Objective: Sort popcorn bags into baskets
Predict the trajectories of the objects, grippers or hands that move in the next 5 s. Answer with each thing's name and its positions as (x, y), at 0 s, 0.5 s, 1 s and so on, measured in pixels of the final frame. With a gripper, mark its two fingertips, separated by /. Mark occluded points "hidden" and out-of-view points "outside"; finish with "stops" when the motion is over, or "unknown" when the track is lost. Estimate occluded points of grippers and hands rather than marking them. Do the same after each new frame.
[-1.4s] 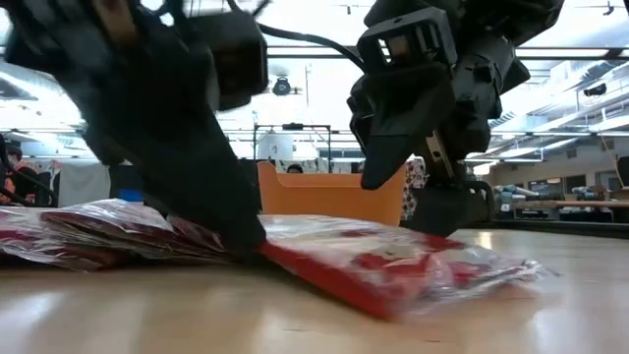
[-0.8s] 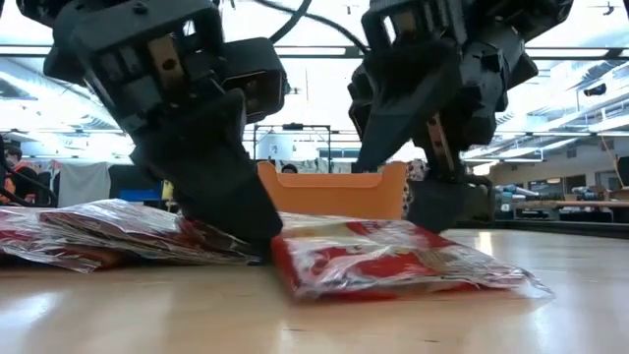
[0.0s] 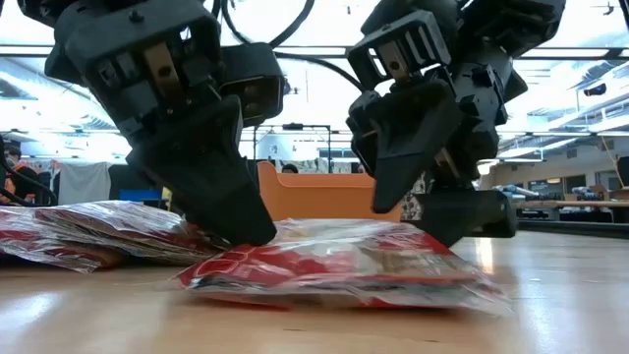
red popcorn bag: (341, 264) (328, 218) (316, 172) (303, 127) hidden hidden hidden hidden hidden hidden hidden
red popcorn bag: (138, 231) (138, 231) (138, 231) (138, 231) (138, 231) (138, 231) (138, 231) (138, 231) (138, 231) (138, 231) (155, 233)
red popcorn bag: (261, 239) (261, 239) (261, 239) (261, 239) (261, 239) (261, 239) (261, 239) (261, 239) (261, 239) (261, 239) (278, 239)
robot's left gripper: (270, 251)/(270, 239) (241, 244)/(236, 230) (192, 92)/(181, 69) (213, 80)/(210, 63) (212, 81)/(209, 63) (203, 83)/(200, 63) (197, 90)/(193, 72) (122, 106)/(104, 88) (121, 125)/(99, 114) (124, 143)/(92, 147) (118, 207)/(82, 221)
robot's right gripper: (378, 213)/(414, 265) (357, 235)/(377, 257) (341, 177)/(343, 180) (328, 130)/(330, 133) (345, 174)/(345, 177) (325, 181)/(325, 188) (317, 141)/(317, 149) (278, 122)/(281, 128) (317, 145)/(320, 151) (347, 167)/(353, 182) (336, 161)/(351, 182)

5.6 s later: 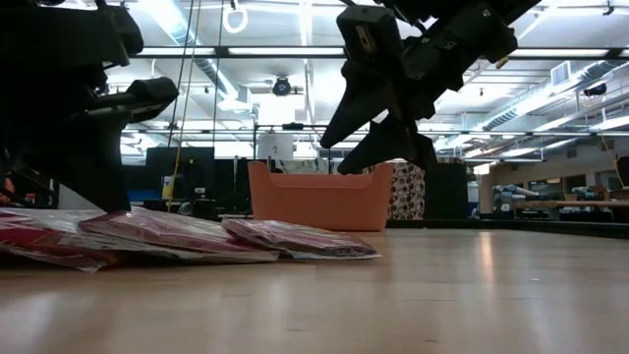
red popcorn bag: (176, 235) (173, 235) (173, 235) (186, 236) (200, 236) (211, 225) (222, 213) (234, 202) (272, 133) (311, 117) hidden
red popcorn bag: (299, 240) (299, 240) (299, 240) (310, 240) (320, 240) (337, 239) (353, 239) (370, 238) stops
red popcorn bag: (51, 239) (51, 239) (51, 239) (58, 238) (64, 238) (68, 238) (72, 237) (77, 237) stops
robot's left gripper: (127, 212)/(125, 213) (111, 134)/(110, 134) (141, 188)/(106, 201) (159, 217)/(129, 235) (172, 204)/(143, 220) (173, 217)/(139, 230) (176, 237)/(162, 242) (179, 190)/(178, 190) (226, 106)/(226, 106) (292, 92)/(292, 92) (309, 147)/(309, 147)
robot's right gripper: (323, 147)/(340, 172) (328, 149)/(344, 175) (322, 146)/(339, 172) (321, 144)/(338, 171) (319, 142)/(337, 169) (315, 138)/(334, 166) (308, 130)/(326, 159) (314, 132)/(331, 162) (373, 111)/(389, 134) (402, 74)/(416, 90) (412, 82)/(425, 97)

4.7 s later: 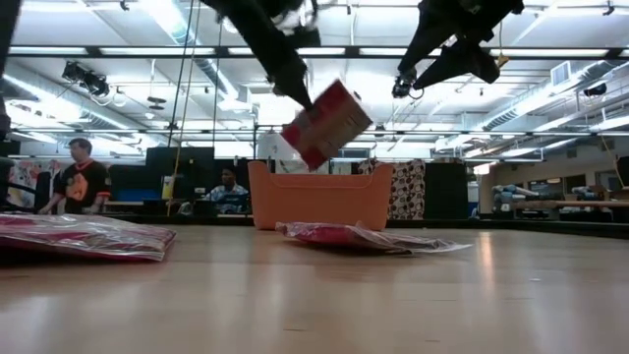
red popcorn bag: (80, 238) (80, 238) (80, 238) (80, 238) (83, 238) (85, 240) (101, 241) (136, 237) (163, 228) (177, 231) (192, 234)
robot's left gripper: (309, 106)/(309, 106) (304, 156)/(305, 158) (279, 119)/(276, 112) (227, 132)/(223, 123) (136, 146)/(123, 134) (42, 188)/outside (73, 235)/(37, 249) (71, 242)/(69, 242) (85, 203)/(85, 203) (130, 190)/(130, 190) (180, 168)/(180, 168)
robot's right gripper: (400, 73)/(414, 90) (425, 93)/(438, 106) (426, 107)/(433, 121) (395, 157)/(402, 176) (385, 170)/(393, 195) (350, 158)/(365, 183) (341, 148)/(358, 177) (341, 146)/(359, 176) (328, 132)/(345, 164) (288, 56)/(296, 84) (299, 54)/(303, 95)

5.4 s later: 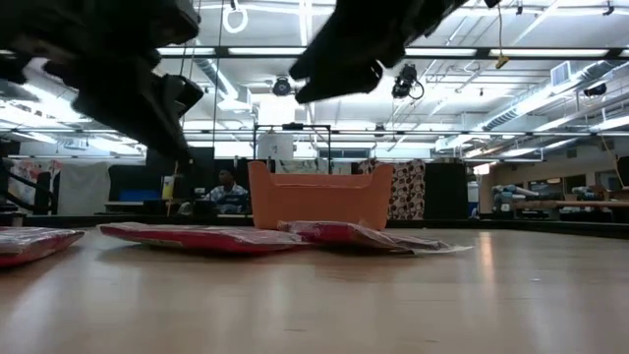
red popcorn bag: (203, 237) (203, 237) (205, 238) (215, 237) (241, 193) (266, 149) (278, 121) (280, 104) (282, 87) (303, 120) (322, 157)
robot's left gripper: (186, 157)/(183, 156) (170, 214)/(133, 228) (173, 227)/(141, 247) (161, 248)/(158, 250) (196, 163)/(196, 163) (235, 116)/(234, 116) (255, 80)/(254, 79) (204, 73)/(200, 63) outside (239, 26)/(239, 23) (250, 44)/(252, 41)
robot's right gripper: (292, 75)/(297, 100) (286, 88)/(298, 114) (284, 87)/(296, 113) (282, 85)/(296, 113) (287, 67)/(292, 97) (281, 59)/(288, 90) (295, 94)/(299, 110) (304, 104)/(305, 107) (293, 78)/(294, 78) (313, 112)/(312, 110) (340, 162)/(340, 159)

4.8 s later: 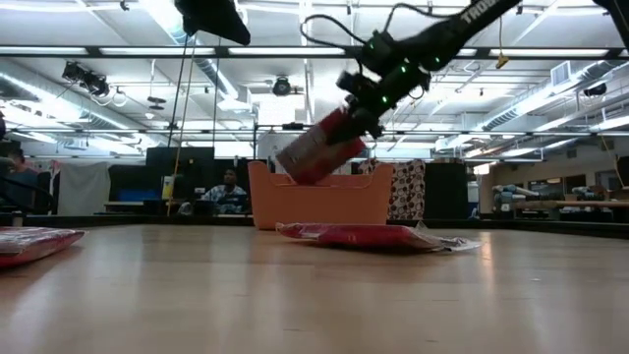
red popcorn bag: (320, 148) (323, 171) (324, 181) stops
robot's left gripper: (248, 42)/(249, 40) (251, 41)/(252, 38) (209, 42)/(209, 37) (175, 17)/(173, 11) (127, 98)/(125, 93) (50, 159)/(46, 151) (61, 141)/(56, 132) (46, 153)/(41, 138) (17, 160)/outside outside outside
robot's right gripper: (328, 140)/(328, 139) (338, 157)/(340, 153) (306, 114)/(310, 116) (286, 79)/(295, 96) (288, 69)/(297, 93) (270, 87)/(280, 112) (261, 84)/(271, 113) (264, 68)/(274, 102) (268, 75)/(278, 108) stops

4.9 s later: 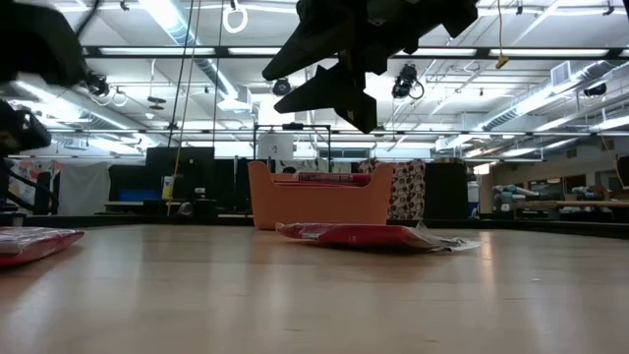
red popcorn bag: (26, 245) (26, 245) (129, 238) (152, 237) (152, 237) (163, 235) (177, 233) (200, 202) (216, 187) (258, 170) (278, 167)
robot's left gripper: outside outside (131, 223)/(126, 217) (105, 200)/(83, 193) (113, 198)/(77, 211) (113, 226)/(79, 245) (106, 232)/(97, 238) (124, 197)/(123, 197) (151, 159)/(151, 159) (203, 127)/(203, 126) (212, 113)/(211, 97)
robot's right gripper: (267, 78)/(278, 109) (267, 78)/(278, 109) (266, 76)/(276, 107) (264, 88)/(276, 116) (262, 87)/(274, 115) (262, 87)/(275, 116) (263, 84)/(275, 114) (270, 84)/(277, 105) (269, 72)/(277, 103) (311, 130)/(311, 138) (331, 150)/(330, 151)

